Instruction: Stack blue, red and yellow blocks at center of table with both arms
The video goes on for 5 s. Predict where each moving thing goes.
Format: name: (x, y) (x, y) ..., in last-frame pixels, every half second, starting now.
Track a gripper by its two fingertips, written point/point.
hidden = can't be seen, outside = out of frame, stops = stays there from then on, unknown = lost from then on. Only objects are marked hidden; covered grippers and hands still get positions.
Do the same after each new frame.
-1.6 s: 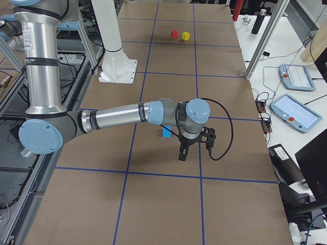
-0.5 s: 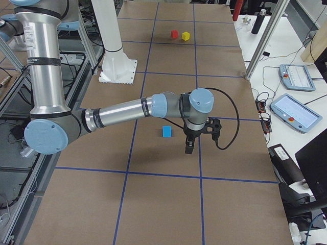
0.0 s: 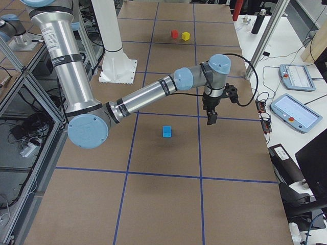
blue block: (167, 132) (167, 132) (167, 132) (167, 132) (169, 129) (178, 115) (187, 102) (191, 87) (189, 74) (184, 69) (182, 69)
robot's right gripper: (205, 110)/(209, 124) (187, 120)/(191, 133) (176, 121)/(177, 134) (169, 124)/(170, 137) (166, 127)/(167, 139) (168, 127)/(168, 134) (182, 106)/(183, 113) (193, 82)/(194, 87) (189, 72)/(189, 77) (184, 66)/(184, 70) (182, 67)/(182, 71)

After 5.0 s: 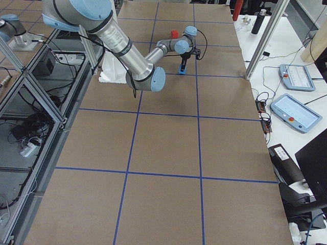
robot's left gripper: outside outside outside outside/(190, 3) (186, 11)/(187, 15) (178, 22)/(180, 27) (174, 26)/(175, 32) (172, 28)/(174, 34) (173, 30)/(173, 35) (173, 28)/(173, 32) (172, 23)/(172, 27)
robot's right gripper: (182, 67)/(182, 71) (182, 69)/(181, 74) (184, 62)/(184, 70) (193, 61)/(192, 70) (202, 83)/(204, 93) (202, 92)/(205, 103) (202, 94)/(205, 105) (202, 95)/(204, 106) stops

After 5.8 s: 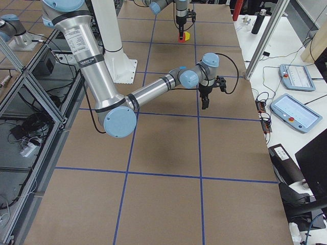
red block: (182, 37) (184, 49) (186, 60) (186, 62) (185, 63) stops
robot's left gripper: (180, 35)/(180, 39) (185, 49)/(185, 53) (184, 56)/(185, 61) (184, 59)/(185, 63) (184, 61)/(184, 65) (182, 62)/(183, 66) (182, 62)/(183, 67) (182, 59)/(183, 67) (183, 49)/(185, 55) (177, 31)/(178, 37) (177, 31)/(177, 36)

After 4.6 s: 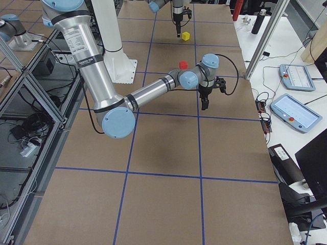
yellow block: (185, 36) (185, 36) (185, 36) (185, 36) (185, 36) (186, 36) (187, 36) (188, 36) (191, 33) (191, 36) (187, 45)
robot's left gripper: (177, 30)/(178, 36) (177, 31)/(177, 37) (180, 29)/(180, 35) (181, 29)/(183, 34) (182, 31)/(185, 36) (182, 32)/(185, 37) (182, 32)/(186, 38) (183, 34)/(185, 37) (186, 30)/(188, 33) (186, 34)/(188, 38) (183, 44)/(184, 48)

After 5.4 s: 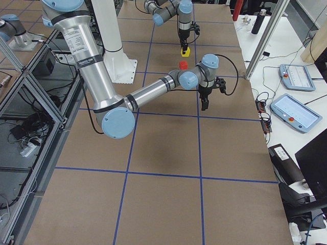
yellow block: (185, 52) (184, 55) (185, 57) (185, 58) stops
robot's left gripper: (182, 49)/(183, 53) (181, 52)/(182, 56) (182, 54)/(183, 58) (182, 55)/(184, 59) (182, 57)/(184, 61) (182, 57)/(183, 61) (181, 54)/(184, 61) (181, 45)/(183, 51) (181, 27)/(180, 33) (188, 9)/(186, 14) outside/(188, 2)
robot's right gripper: (201, 98)/(203, 110) (201, 98)/(203, 109) (201, 98)/(203, 109) (201, 98)/(203, 110) (201, 99)/(203, 110) (201, 99)/(203, 110) (201, 99)/(203, 111) (204, 99)/(206, 110) (207, 98)/(209, 110) (210, 108)/(212, 121) (212, 120)/(211, 135)

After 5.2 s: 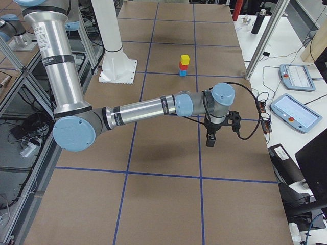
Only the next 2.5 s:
robot's right gripper: (208, 129)/(208, 145) (201, 139)/(201, 156) (198, 142)/(198, 159) (196, 143)/(196, 160) stops

